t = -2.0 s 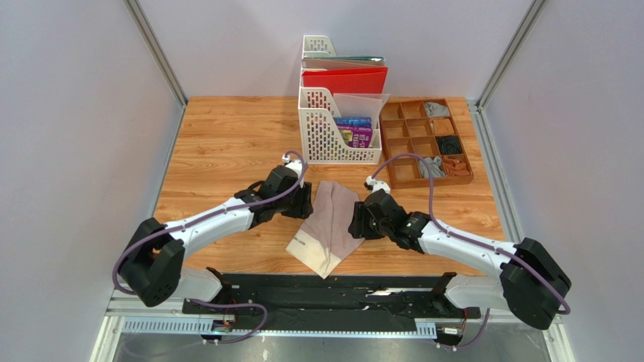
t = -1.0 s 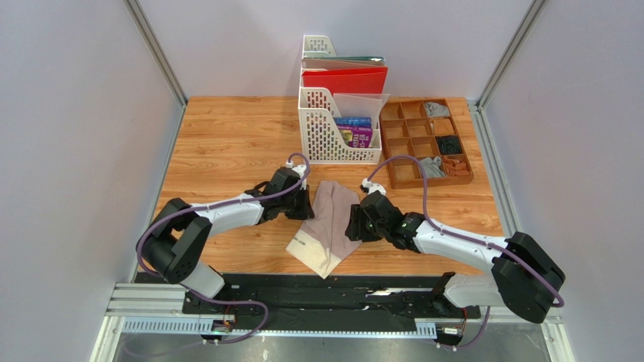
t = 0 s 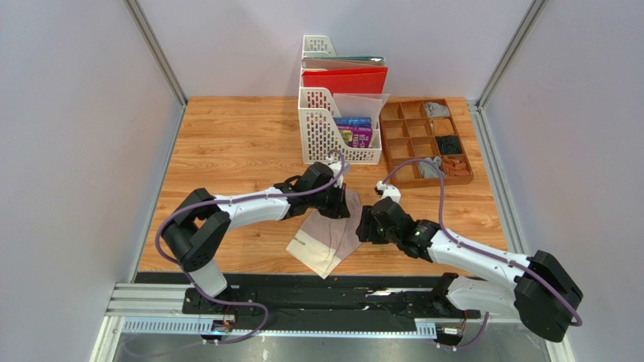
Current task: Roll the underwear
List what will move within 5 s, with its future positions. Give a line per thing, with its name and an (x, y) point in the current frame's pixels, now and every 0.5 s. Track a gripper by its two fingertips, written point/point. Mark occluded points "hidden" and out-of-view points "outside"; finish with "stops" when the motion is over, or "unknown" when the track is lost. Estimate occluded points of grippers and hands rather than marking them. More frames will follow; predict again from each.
robot's left gripper: (350, 215)/(350, 215) (349, 216)/(368, 223) (321, 203)/(344, 209) (317, 225)/(337, 229) stops
robot's right gripper: (357, 233)/(371, 232) (363, 234)/(378, 234) (352, 231)/(366, 231) (337, 222)/(351, 221) (346, 222)/(349, 222) (358, 231)/(361, 231) (357, 228)/(371, 228) (343, 198)/(357, 198) (334, 189)/(346, 189) (342, 183)/(342, 183) (355, 180)/(355, 180)

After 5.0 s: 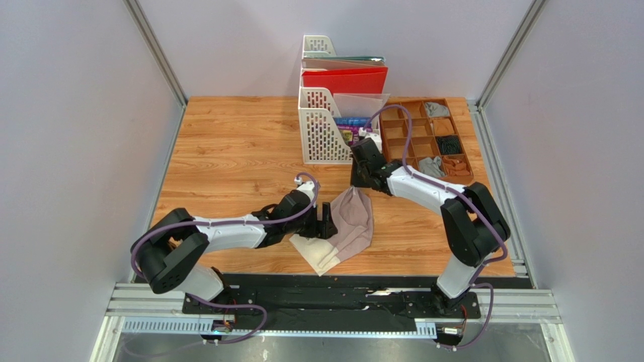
robot's left gripper: (317, 228)/(337, 231) (316, 227)/(336, 233) (308, 207)/(328, 216) (309, 191)/(328, 198) (307, 242)/(320, 243) (304, 251)/(317, 252) (308, 249)/(313, 250) (308, 250)/(311, 251) stops
robot's right gripper: (355, 180)/(355, 180) (364, 187)/(371, 188) (368, 196)/(377, 198) (364, 209)/(374, 210) (360, 210)/(369, 212) (360, 211)/(369, 212) (360, 211)/(369, 212) (359, 212)/(368, 214) (358, 214)/(367, 215) (351, 196)/(361, 197) (357, 198)/(357, 198)

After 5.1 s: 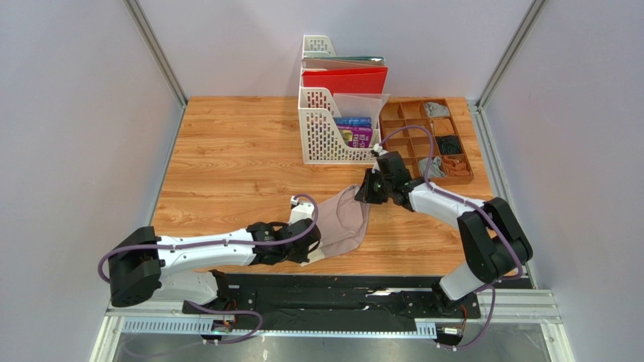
robot's left gripper: (305, 251)/(305, 251) (301, 255)/(301, 255) (303, 260)/(306, 261) (302, 254)/(319, 259) (313, 253)/(331, 259) (315, 257)/(332, 261) (315, 256)/(334, 261) (298, 235)/(319, 239) (281, 245)/(300, 245) stops
robot's right gripper: (357, 198)/(357, 198) (362, 203)/(362, 203) (365, 206)/(365, 206) (364, 207)/(376, 208) (356, 186)/(360, 186) (351, 195)/(354, 195) (355, 192)/(358, 193) (361, 194)/(368, 195) (353, 205)/(356, 205) (351, 240)/(352, 240) (354, 241)/(356, 241)

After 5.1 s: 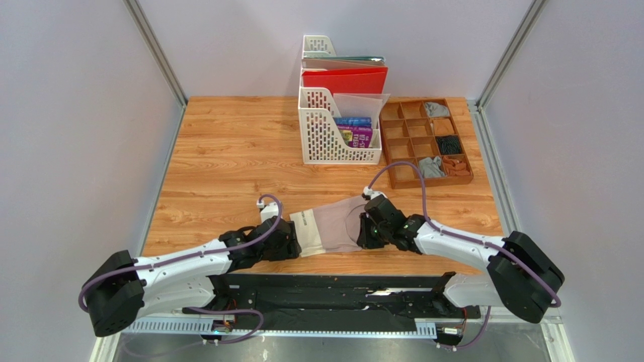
mauve underwear with cream waistband: (335, 225) (335, 225) (335, 225) (335, 225) (335, 225) (336, 225) (336, 225) (336, 226) (332, 229) (326, 231) (322, 232)
robot's left gripper: (283, 250)/(300, 248) (293, 248)/(308, 245) (293, 249)/(308, 246) (294, 249)/(308, 246) (295, 249)/(309, 245) (310, 251)/(320, 248) (308, 258)/(316, 255) (308, 257)/(314, 255) (307, 255)/(307, 255) (290, 257)/(290, 257) (286, 257)/(286, 257)
robot's right gripper: (358, 244)/(359, 243) (365, 240)/(367, 240) (352, 235)/(354, 234) (344, 239)/(346, 238) (346, 246)/(349, 245) (346, 245)/(349, 245) (346, 245)/(349, 245) (346, 245)/(348, 245) (348, 245)/(351, 244) (333, 253)/(345, 242) (314, 266)/(322, 251)

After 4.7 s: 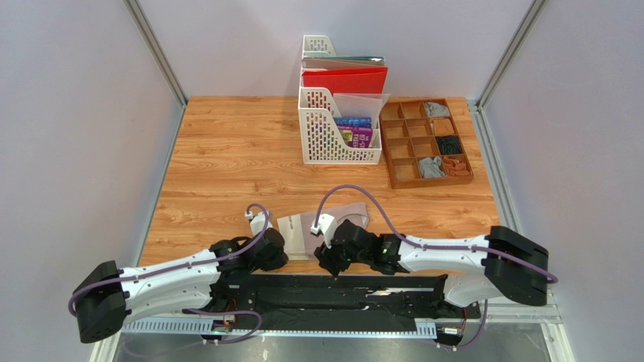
robot's left gripper: (287, 257)/(287, 257) (286, 257)/(286, 257) (285, 257)/(285, 257) (280, 258)/(284, 257) (271, 247)/(290, 246) (278, 240)/(297, 246) (285, 238)/(305, 247) (296, 244)/(313, 257) (298, 247)/(310, 256) (296, 246)/(305, 253) (301, 250)/(301, 250)
robot's right gripper: (321, 265)/(330, 250) (313, 265)/(319, 251) (315, 263)/(319, 254) (315, 256)/(315, 256) (317, 261)/(317, 260) (315, 247)/(315, 247) (319, 247)/(319, 247) (319, 246)/(319, 246) (316, 241)/(316, 241) stops

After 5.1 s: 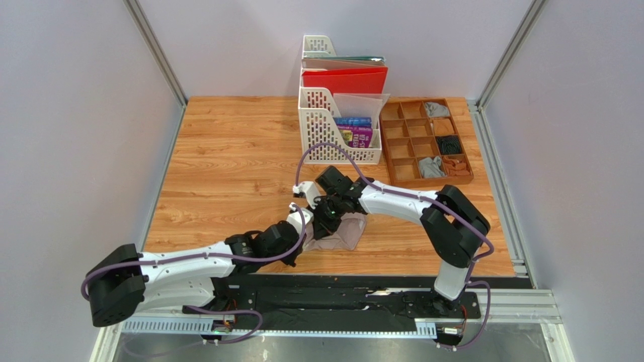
mauve underwear with cream waistband: (332, 232) (333, 234) (333, 235) (333, 236) (330, 234) (324, 233) (322, 233) (320, 232) (320, 230) stops
robot's left gripper: (302, 250)/(302, 250) (300, 249)/(300, 249) (301, 251)/(301, 251) (303, 251)/(303, 251) (300, 248)/(300, 248) (298, 247)/(298, 247) (297, 245)/(297, 245) (296, 243)/(296, 243) (293, 243)/(293, 243) (293, 230)/(293, 230) (285, 224)/(297, 224)
robot's right gripper: (317, 236)/(317, 236) (322, 228)/(328, 219) (330, 230)/(336, 222) (321, 234)/(326, 225) (317, 248)/(320, 240) (322, 254)/(326, 244) (327, 256)/(333, 246) (331, 248)/(332, 248) (325, 232)/(325, 232) (327, 227)/(327, 227) (325, 224)/(325, 224)

